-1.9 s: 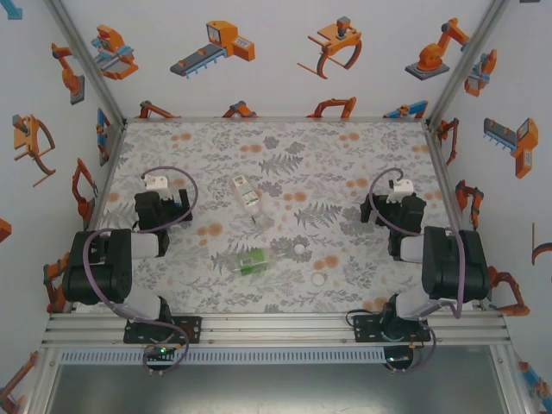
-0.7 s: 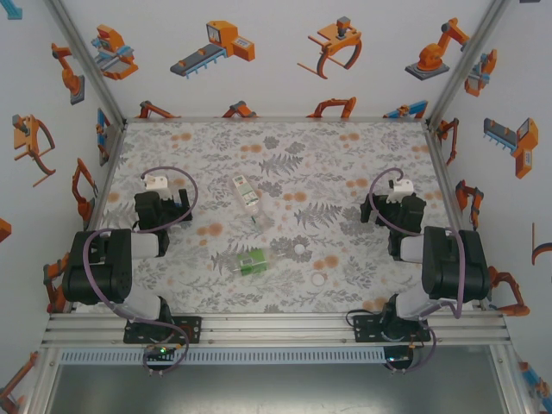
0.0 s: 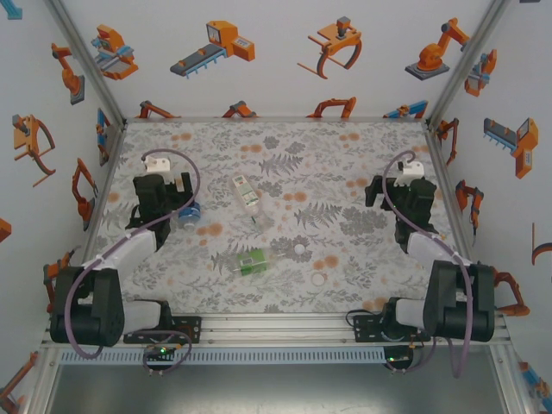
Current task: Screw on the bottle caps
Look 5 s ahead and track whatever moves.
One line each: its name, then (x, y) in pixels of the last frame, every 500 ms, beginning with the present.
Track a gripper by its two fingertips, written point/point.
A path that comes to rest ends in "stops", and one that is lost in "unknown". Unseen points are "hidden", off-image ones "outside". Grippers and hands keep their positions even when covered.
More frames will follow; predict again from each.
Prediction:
clear bottle with white label: (251, 202) (251, 202) (251, 202) (251, 202) (252, 202) (253, 203) (259, 205) hidden (269, 219) (281, 229) (286, 236)
clear bottle with blue label: (190, 208) (202, 208) (191, 207) (185, 207) (189, 208) (196, 208) (198, 208) (189, 208) (187, 208) (193, 208) (196, 208)
robot's left gripper: (157, 180)/(187, 178) (157, 178)/(188, 173) (162, 188)/(193, 185) (160, 189)/(192, 186) (159, 189)/(190, 186) (159, 189)/(190, 186) (164, 195)/(195, 191) (182, 186)/(209, 189) (224, 186)/(239, 204) (259, 205)/(262, 235) (276, 214)/(274, 242)
robot's right gripper: (372, 177)/(398, 178) (320, 181)/(342, 176) (264, 195)/(285, 185) (239, 205)/(257, 193) (242, 213)/(257, 204) (246, 215)/(258, 208) (256, 214)/(266, 207) (271, 210)/(277, 197) (283, 225)/(282, 209) (288, 242)/(285, 226) (289, 243)/(285, 227)

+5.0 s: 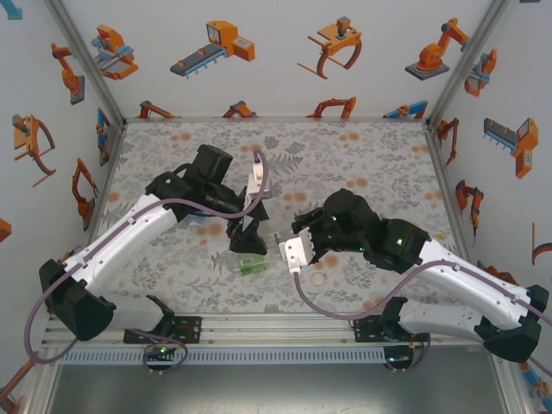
clear bottle with white label: (286, 236) (278, 241) (272, 244) (270, 244) (263, 239) (246, 222) (230, 206) (226, 203) (224, 202) (222, 206) (217, 212)
large white bottle cap: (318, 279) (318, 279) (318, 279) (318, 279) (318, 279) (318, 279) (318, 279) (318, 279) (318, 279) hidden (323, 244)
robot's left gripper: (276, 214)/(274, 242) (284, 230)/(282, 248) (283, 234)/(281, 249) (283, 236)/(281, 249) (269, 232)/(268, 244) (244, 215)/(248, 231) (227, 201)/(235, 217) (220, 198)/(230, 214) (220, 198)/(230, 214) (221, 199)/(231, 215) (212, 209)/(223, 225)
robot's right gripper: (289, 243)/(285, 227) (290, 243)/(286, 228) (292, 244)/(288, 229) (293, 245)/(288, 229) (297, 231)/(298, 203) (304, 208)/(326, 193) (306, 226)/(326, 225) (309, 255)/(326, 256) (309, 265)/(325, 266) (313, 263)/(324, 263) (317, 233)/(328, 233)

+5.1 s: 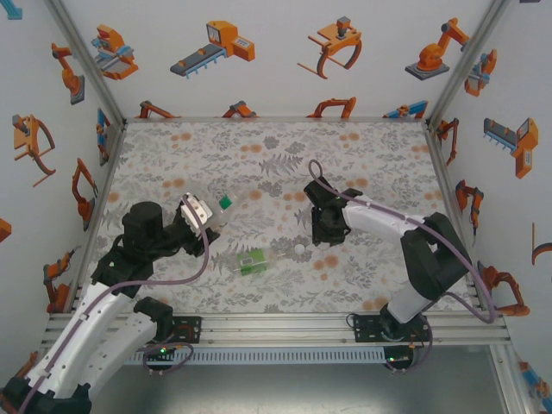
robot's left gripper: (212, 210)/(223, 226) (205, 207)/(218, 222) (201, 206)/(215, 220) (202, 207)/(215, 221) (203, 208)/(216, 223) (206, 211)/(219, 225) stops

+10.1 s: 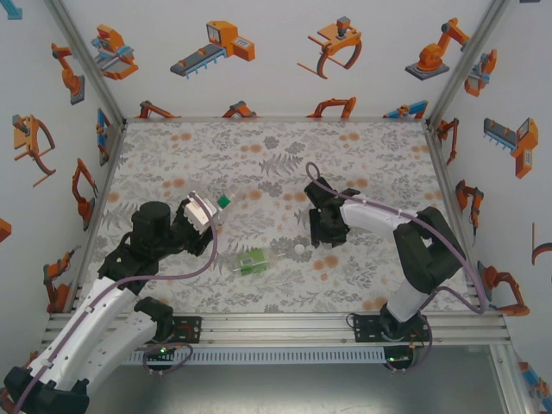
robot's left gripper: (209, 211)/(221, 225) (209, 211)/(222, 225) (208, 213)/(221, 226) (208, 215)/(221, 228) (211, 217)/(223, 231) (210, 216)/(222, 230) (212, 217)/(223, 231) (212, 218)/(224, 232) (213, 218)/(224, 232) (213, 218)/(224, 232) (218, 220)/(228, 234)
robot's right gripper: (316, 233)/(330, 232) (317, 232)/(322, 232) (319, 227)/(327, 231) (332, 230)/(344, 234) (320, 226)/(333, 225) (313, 232)/(326, 230) (311, 229)/(325, 227) (312, 231)/(325, 229) (312, 232)/(325, 230) (312, 232)/(324, 230) (310, 224)/(321, 222)

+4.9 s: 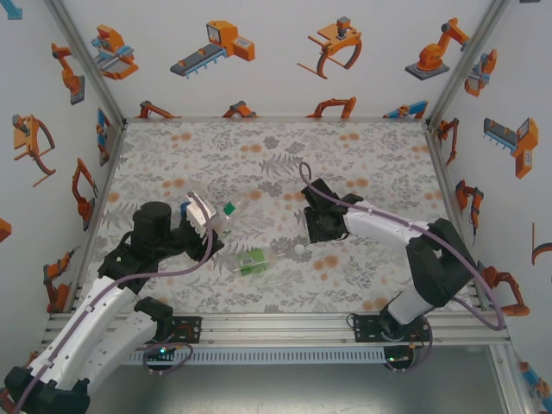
clear bottle with white label: (219, 220) (232, 211) (245, 222) (247, 226) (248, 229) (248, 232) stops
robot's left gripper: (217, 220)/(227, 234) (231, 209)/(238, 226) (246, 216)/(248, 236) (250, 221)/(250, 242) (252, 225)/(251, 245) stops
robot's right gripper: (311, 227)/(322, 225) (300, 210)/(311, 205) (293, 209)/(299, 198) (287, 220)/(289, 206) (281, 224)/(282, 208) (277, 224)/(278, 209) stops

